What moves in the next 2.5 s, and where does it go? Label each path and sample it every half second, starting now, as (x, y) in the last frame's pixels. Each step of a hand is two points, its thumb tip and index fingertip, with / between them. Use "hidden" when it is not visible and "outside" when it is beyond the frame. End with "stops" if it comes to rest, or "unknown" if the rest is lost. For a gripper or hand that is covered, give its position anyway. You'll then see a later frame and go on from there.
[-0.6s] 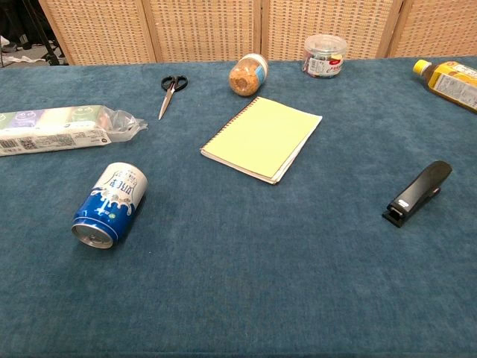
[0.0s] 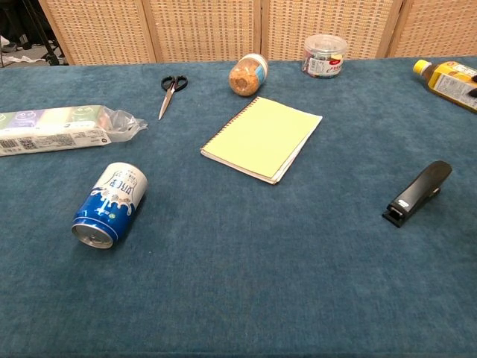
black stapler: (418, 193) (418, 193) (412, 186) (371, 146) (295, 103) (278, 120)
five-fingered robot hand: (476, 168)/(468, 93) (454, 227)/(367, 158) (421, 201)/(366, 167) (387, 158)/(352, 141) (295, 110)/(275, 93) (276, 124)/(259, 109)

